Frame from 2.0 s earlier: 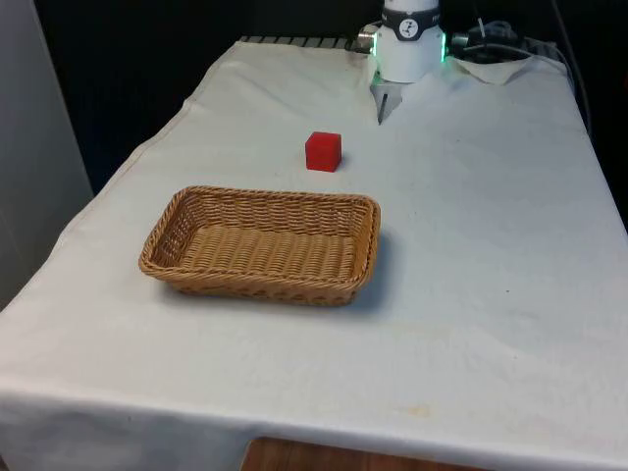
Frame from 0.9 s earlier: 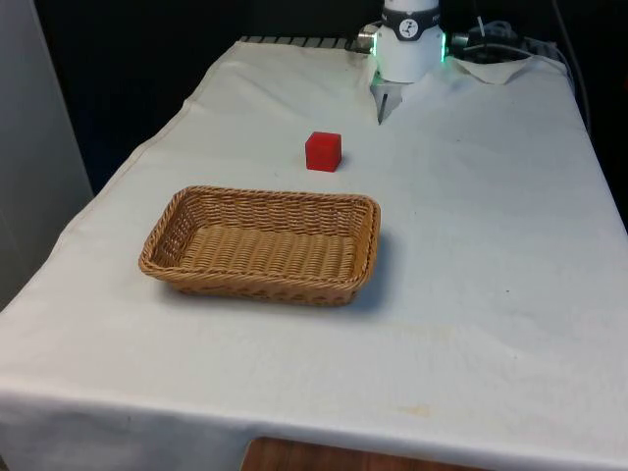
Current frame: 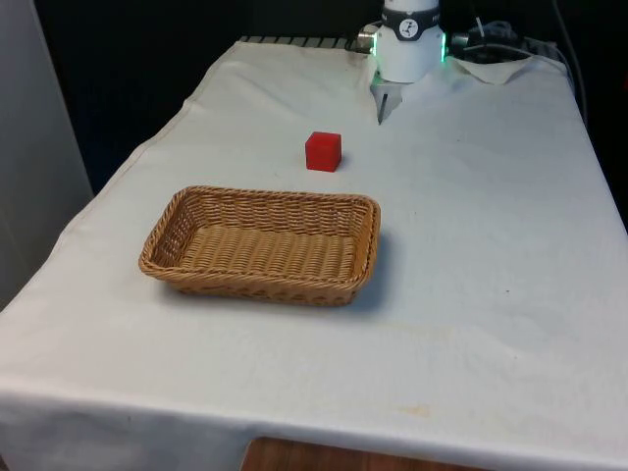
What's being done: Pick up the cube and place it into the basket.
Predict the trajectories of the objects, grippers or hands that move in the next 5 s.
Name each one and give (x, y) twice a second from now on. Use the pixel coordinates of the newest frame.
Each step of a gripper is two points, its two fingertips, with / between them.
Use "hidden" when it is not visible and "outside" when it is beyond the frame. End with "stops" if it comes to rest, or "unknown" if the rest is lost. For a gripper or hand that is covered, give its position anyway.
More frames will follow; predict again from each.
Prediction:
black two-finger gripper: outside outside outside outside outside (335, 3)/(400, 2) (338, 12)/(402, 10) (335, 25)/(398, 26) (330, 39)/(392, 41) (327, 53)/(386, 54) (322, 67)/(380, 68)

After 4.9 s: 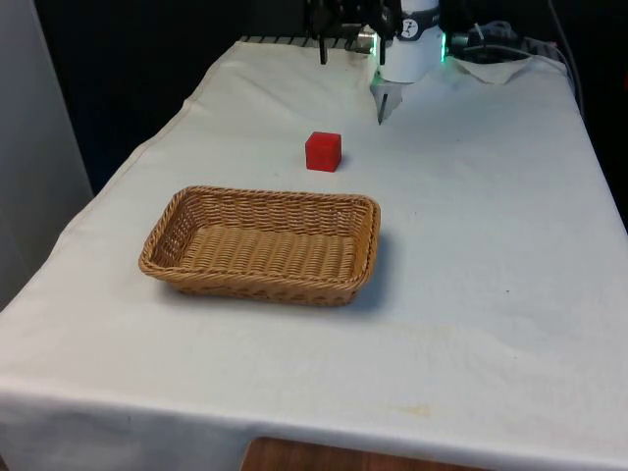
black two-finger gripper: (324, 63)/(382, 64) (318, 79)/(375, 79) (310, 93)/(365, 94) (305, 103)/(358, 105) (302, 110)/(355, 113) (298, 117)/(352, 121) (294, 124)/(348, 128) (294, 132)/(348, 137) (295, 141)/(348, 146) (296, 149)/(348, 155) (300, 154)/(344, 159)

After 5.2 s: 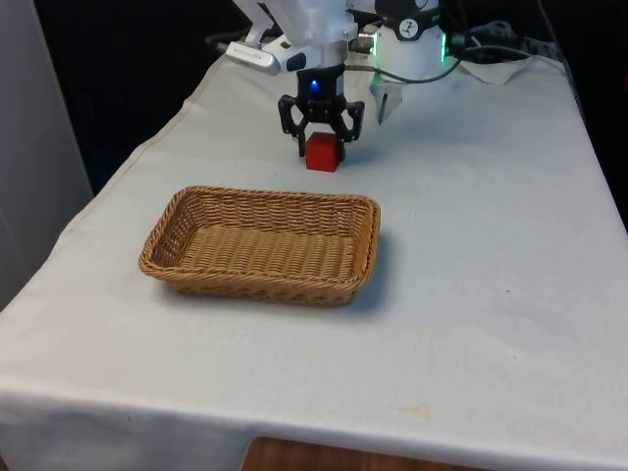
red cube: (323, 151) (322, 151) (321, 146) (323, 135) (324, 123) (323, 108) (320, 96) (317, 84) (313, 73) (310, 63) (306, 52)
black two-finger gripper: (302, 156)/(341, 160) (305, 158)/(339, 161) (305, 153)/(339, 156) (306, 142)/(340, 145) (307, 132)/(341, 132) (306, 118)/(341, 117) (302, 106)/(339, 104) (298, 95)/(336, 92) (294, 83)/(333, 80) (291, 73)/(330, 70) (285, 62)/(326, 60)

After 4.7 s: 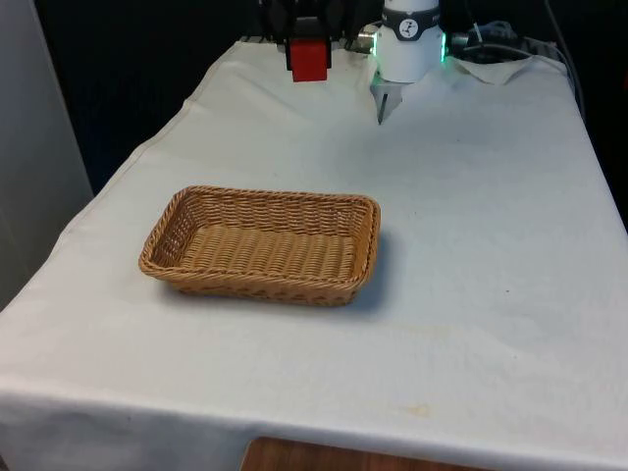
red cube: (309, 60) (303, 47) (300, 48) (297, 52) (292, 64) (287, 76) (282, 91) (277, 110) (274, 120) (275, 133) (280, 151)
black two-finger gripper: (289, 70)/(329, 68) (283, 57)/(325, 55) (279, 59)/(322, 57) (276, 62)/(319, 60) (271, 75)/(315, 73) (266, 87)/(311, 86) (260, 102)/(306, 102) (254, 122)/(301, 123) (251, 132)/(299, 133) (251, 144)/(299, 146) (257, 162)/(305, 163)

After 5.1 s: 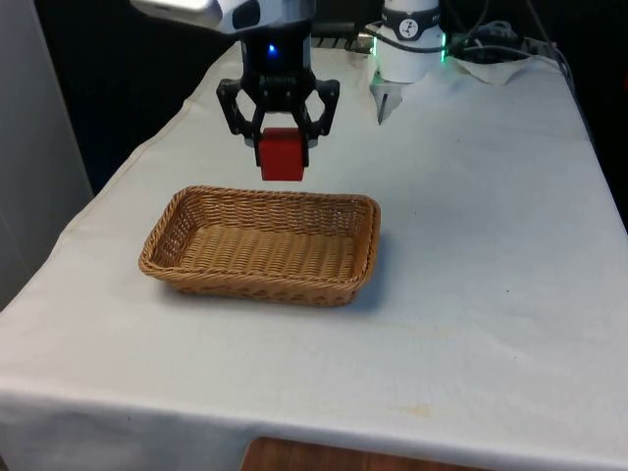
red cube: (282, 154) (286, 179) (279, 204) (272, 229) (270, 238) stops
black two-finger gripper: (259, 166)/(306, 166) (264, 191)/(310, 190) (257, 217)/(302, 217) (251, 240)/(294, 240) (249, 249)/(293, 248) (242, 247)/(300, 245) (236, 241)/(305, 239) (234, 230)/(305, 228) (230, 212)/(303, 208) (226, 184)/(301, 180) (223, 159)/(300, 153)

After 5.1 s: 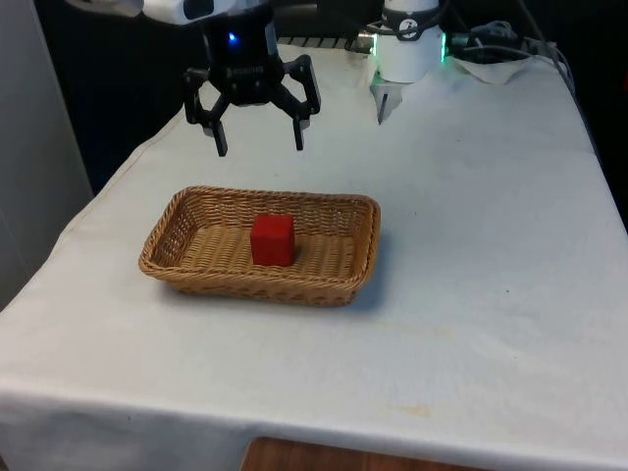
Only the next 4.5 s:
black two-finger gripper: (223, 155)/(299, 149) (230, 146)/(307, 138) (241, 132)/(317, 122) (253, 117)/(328, 106) (265, 105)/(339, 91) (278, 95)/(349, 80) (290, 92)/(358, 73) (300, 95)/(366, 73) (311, 95)/(374, 68) (314, 87)/(376, 61)

